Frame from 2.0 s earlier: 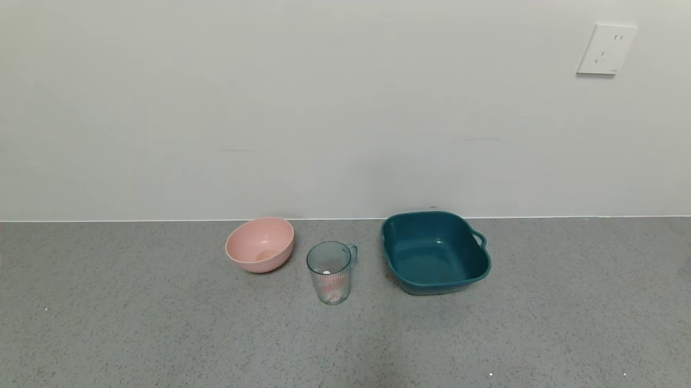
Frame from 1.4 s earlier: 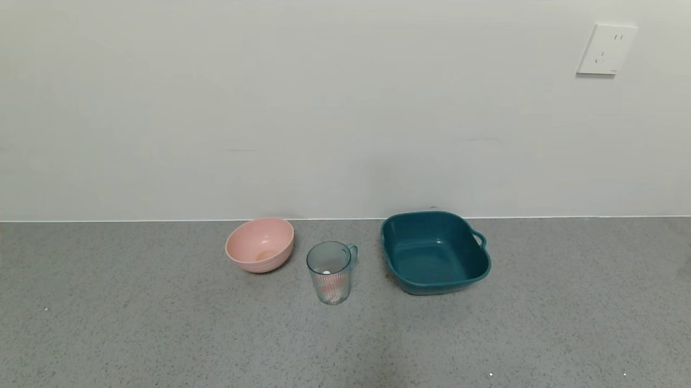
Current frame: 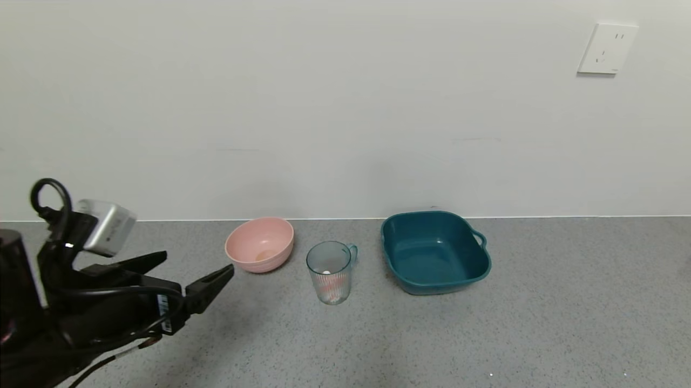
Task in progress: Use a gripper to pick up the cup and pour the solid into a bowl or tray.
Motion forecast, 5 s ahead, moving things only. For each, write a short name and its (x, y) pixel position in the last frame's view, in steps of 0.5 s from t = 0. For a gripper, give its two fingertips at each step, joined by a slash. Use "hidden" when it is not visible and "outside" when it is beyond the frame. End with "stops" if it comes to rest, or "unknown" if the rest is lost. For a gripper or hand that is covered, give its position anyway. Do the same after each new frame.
clear blue ribbed cup: (330, 273) (330, 273) (330, 273) (330, 273) (330, 273) (330, 273) (332, 270) (333, 267) (334, 266) (330, 260) (326, 252)
small pink and white pieces: (333, 286) (333, 286) (333, 286) (333, 286) (333, 286) (333, 286) (333, 283) (335, 280) (335, 279) (331, 274) (327, 267)
robot's left gripper: (157, 254)/(223, 265) (220, 271)/(278, 284) (261, 297)/(314, 313) (284, 293)/(334, 308) (302, 289)/(348, 304) (307, 271)/(350, 284) (310, 262)/(351, 275) (316, 263)/(348, 273) (316, 263)/(347, 273) (314, 258)/(345, 267) (309, 253)/(341, 262)

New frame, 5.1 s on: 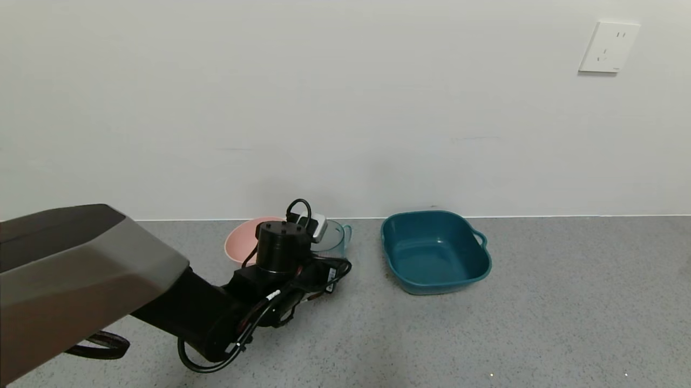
clear blue ribbed cup: (325, 251) (322, 224) (328, 210) (338, 196) (352, 185) (361, 178) (366, 182) (378, 188) (386, 190) (392, 194) (395, 188)
small pink and white pieces: (326, 266) hidden hidden hidden hidden hidden (346, 184) (359, 187) (377, 200) (424, 262) (425, 268)
robot's left gripper: (308, 250)/(340, 260) (302, 221)/(335, 233) (304, 198)/(335, 217) (312, 186)/(340, 211) (335, 173)/(356, 204) (344, 158)/(353, 192) (361, 162)/(361, 197) (376, 168)/(367, 201) (391, 168)/(376, 198) (398, 173)/(380, 201) (403, 164)/(379, 190)

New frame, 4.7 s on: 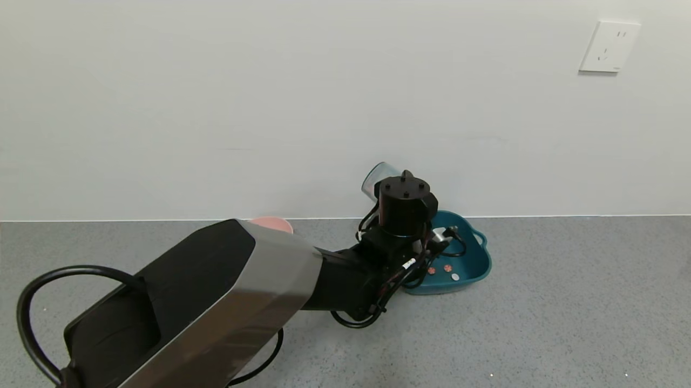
clear blue ribbed cup: (394, 194) (396, 184) (401, 182) (386, 185) (371, 187) (354, 187) (334, 184) (320, 195) (320, 217) (320, 238) (321, 256)
robot's left gripper: (400, 174)/(380, 202) (404, 167)/(379, 192) (408, 166)/(381, 189) (387, 164)/(373, 195) (372, 165)/(367, 198) (343, 170)/(350, 203) (318, 170)/(339, 198) (298, 186)/(330, 205) (303, 224)/(339, 235) (312, 246)/(350, 252) (305, 259)/(341, 263)

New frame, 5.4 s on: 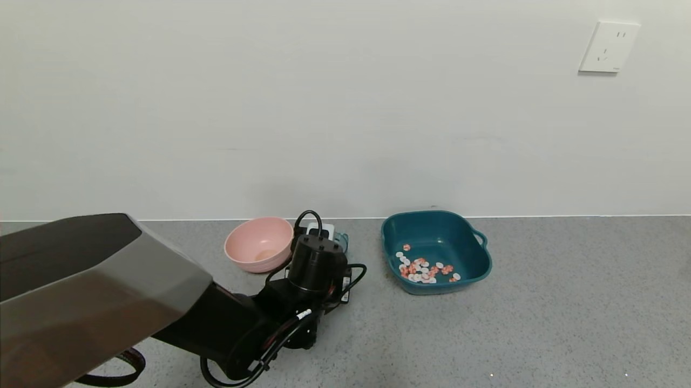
clear blue ribbed cup: (321, 263) (321, 273) (321, 276) stops
robot's left gripper: (307, 264)/(342, 267) (306, 271)/(341, 275) (307, 273)/(341, 278) (307, 276)/(341, 280) (305, 276)/(343, 281) (303, 274)/(345, 279) (298, 272)/(344, 278) (283, 263)/(333, 270) (249, 267)/(307, 274) (202, 281)/(270, 288) (166, 303)/(243, 312)

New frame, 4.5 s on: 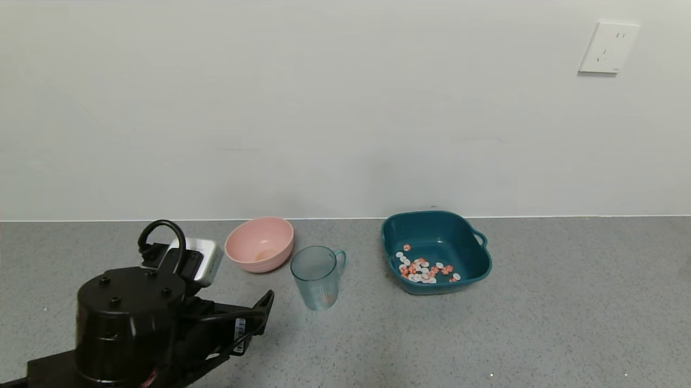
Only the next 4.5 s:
robot's left gripper: (199, 282)/(267, 290) (163, 304)/(242, 314) (127, 321)/(212, 332) (93, 334)/(181, 345) (78, 341)/(157, 354) outside outside outside outside outside

